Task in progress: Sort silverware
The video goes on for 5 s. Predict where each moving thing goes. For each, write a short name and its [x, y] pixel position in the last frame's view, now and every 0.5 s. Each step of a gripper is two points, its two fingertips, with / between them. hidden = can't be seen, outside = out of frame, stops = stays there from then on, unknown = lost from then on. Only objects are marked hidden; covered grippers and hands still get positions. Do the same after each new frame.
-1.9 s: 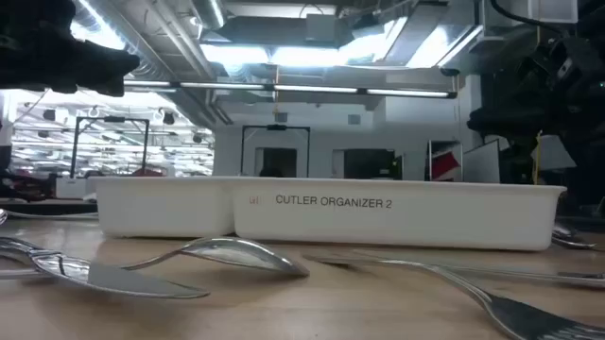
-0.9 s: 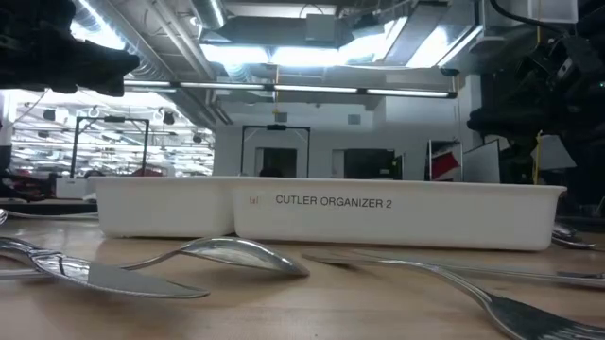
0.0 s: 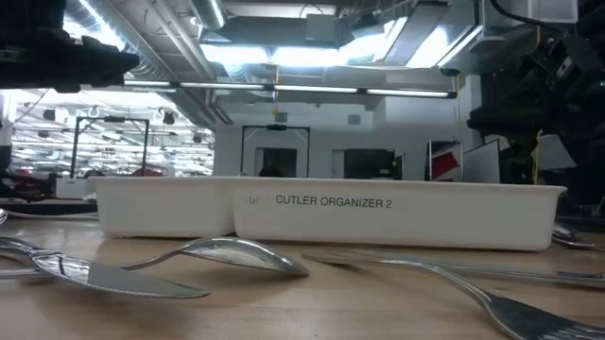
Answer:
robot's left gripper: [137, 62]/[129, 61] [137, 60]/[129, 59] outside [152, 18]/[152, 10] outside [214, 12]/[217, 6] [236, 58]/[239, 52] [185, 135]/[189, 131] [146, 163]/[153, 161] [143, 197]/[152, 199] [132, 216]/[139, 219]
robot's right gripper: [470, 119]/[468, 126] [463, 115]/[463, 122] [461, 74]/[459, 82] [462, 60]/[462, 68] [464, 30]/[465, 39] [436, 7]/[439, 14] [405, 28]/[409, 34] [383, 70]/[386, 76] [383, 82]/[386, 88] [387, 93]/[390, 98] [388, 95]/[391, 100]

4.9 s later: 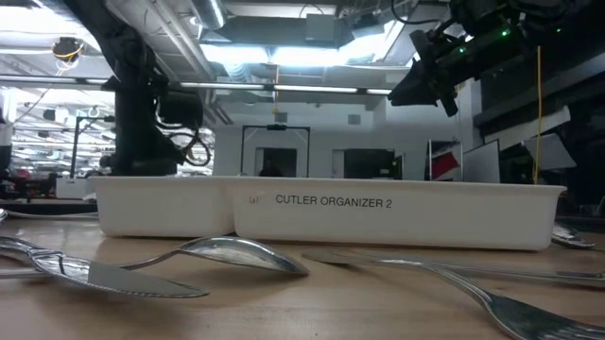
silver table knife: hidden hidden hidden [238, 108] [293, 108] [317, 132] [320, 141] hidden hidden hidden hidden
robot's left gripper: [132, 213]/[140, 217] [137, 219]/[138, 220] [131, 196]/[132, 196] [225, 124]/[227, 122] [311, 86]/[312, 83] [324, 139]/[325, 138] [322, 149]/[323, 149] [321, 150]/[325, 146] [330, 125]/[334, 115] stops
robot's right gripper: [388, 95]/[391, 100] [388, 95]/[391, 100] [388, 95]/[391, 100] [387, 95]/[391, 100] [387, 94]/[391, 99] [382, 76]/[384, 82] [376, 28]/[377, 35] [392, 72]/[395, 76] [415, 154]/[418, 156] [440, 205]/[441, 205] [438, 206]/[439, 206]

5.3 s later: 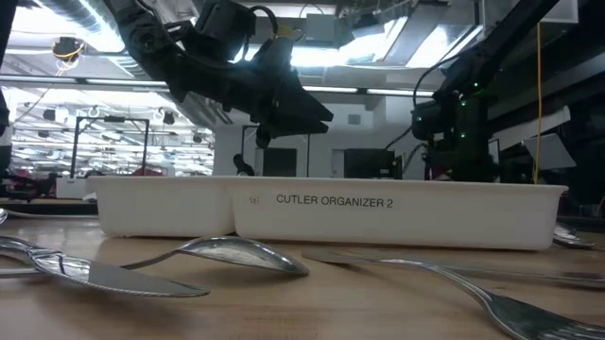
robot's right gripper: [470, 210]/[475, 210] [480, 212]/[487, 213] [480, 227]/[489, 228] [464, 222]/[473, 224] [459, 219]/[468, 221] [474, 221]/[483, 222] [467, 209]/[476, 210] [466, 211]/[476, 211] [465, 222]/[475, 223] [468, 226]/[478, 226] [477, 232]/[480, 232]

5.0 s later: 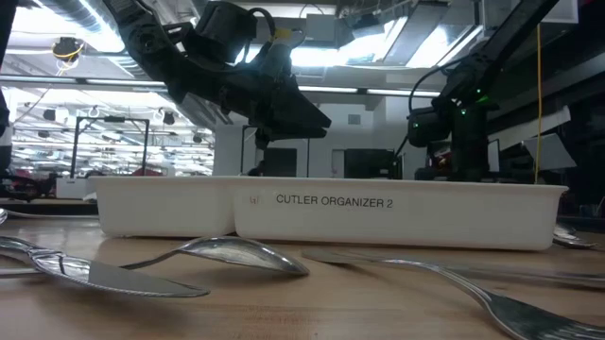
silver table knife: hidden hidden hidden hidden hidden [398, 156] [376, 144] [361, 153] [375, 171] hidden hidden
robot's left gripper: [326, 133]/[330, 124] [331, 120]/[335, 111] [331, 116]/[336, 106] [334, 95]/[338, 84] [324, 106]/[329, 96] [320, 110]/[324, 100] [306, 104]/[310, 94] [239, 91]/[242, 79] [186, 90]/[188, 75] [112, 119]/[118, 106] [140, 67]/[137, 45]
robot's right gripper: [477, 232]/[480, 232] [466, 223]/[470, 223] [462, 218]/[465, 218] [467, 217]/[470, 218] [452, 212]/[454, 213] [403, 157]/[404, 158] [378, 140]/[378, 141] [370, 156]/[369, 157] [374, 187]/[373, 187] [371, 191]/[368, 191] [368, 183]/[365, 184]

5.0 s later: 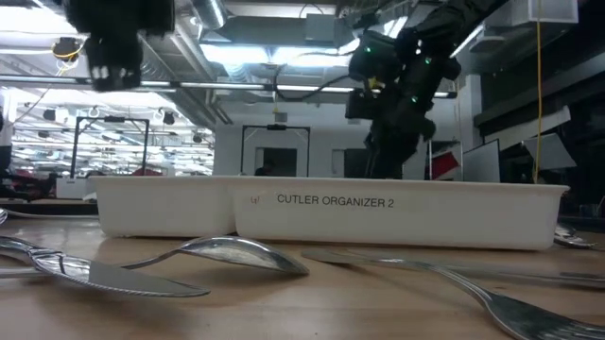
serrated silver table knife: [76, 269] [76, 269] [76, 269] [78, 269] [91, 265] [110, 244] [125, 168] [248, 92] [302, 86] [328, 108] [353, 145]
robot's left gripper: [140, 67]/[137, 45] [181, 52]/[166, 26] [97, 144]/[55, 125] [78, 214]/[16, 209] [82, 273]/[40, 279] [71, 269]/[57, 271] [101, 181]/[90, 179] [241, 102]/[238, 99] [313, 80]/[313, 80] [333, 110]/[334, 109] [349, 155]/[350, 156]
robot's right gripper: [368, 183]/[365, 184] [359, 113]/[357, 123] [356, 14]/[349, 35] outside/[371, 10] outside outside outside outside/[427, 15] [448, 1]/[441, 13] [466, 15]/[468, 25] [501, 47]/[512, 54]

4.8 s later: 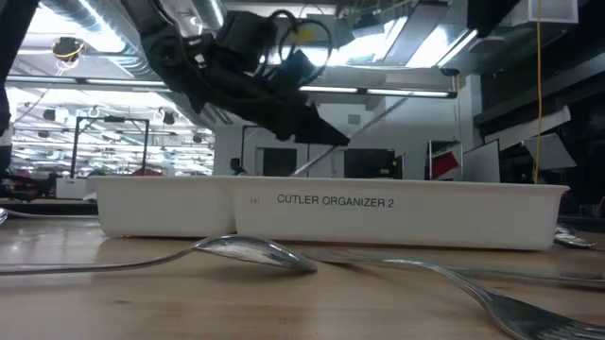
serrated silver table knife: [349, 138] [360, 157] [355, 162] hidden hidden hidden hidden hidden hidden hidden hidden
silver spoon: [573, 242] [573, 242] [573, 242] [573, 242] [573, 242] [573, 242] [573, 242] [576, 209] [592, 206] hidden hidden
robot's left gripper: [348, 141]/[349, 142] [344, 166]/[344, 167] [338, 174]/[339, 175] [336, 177]/[337, 178] [333, 176]/[336, 177] [339, 123]/[343, 118] [338, 105]/[342, 99] [327, 84]/[330, 75] [281, 83]/[283, 70] [235, 103]/[236, 88] [231, 102]/[231, 86]
robot's right gripper: [476, 25]/[485, 34] [525, 79]/[538, 87] [561, 162]/[574, 170] outside outside outside outside outside [573, 114]/[573, 114] [489, 127]/[489, 127] outside

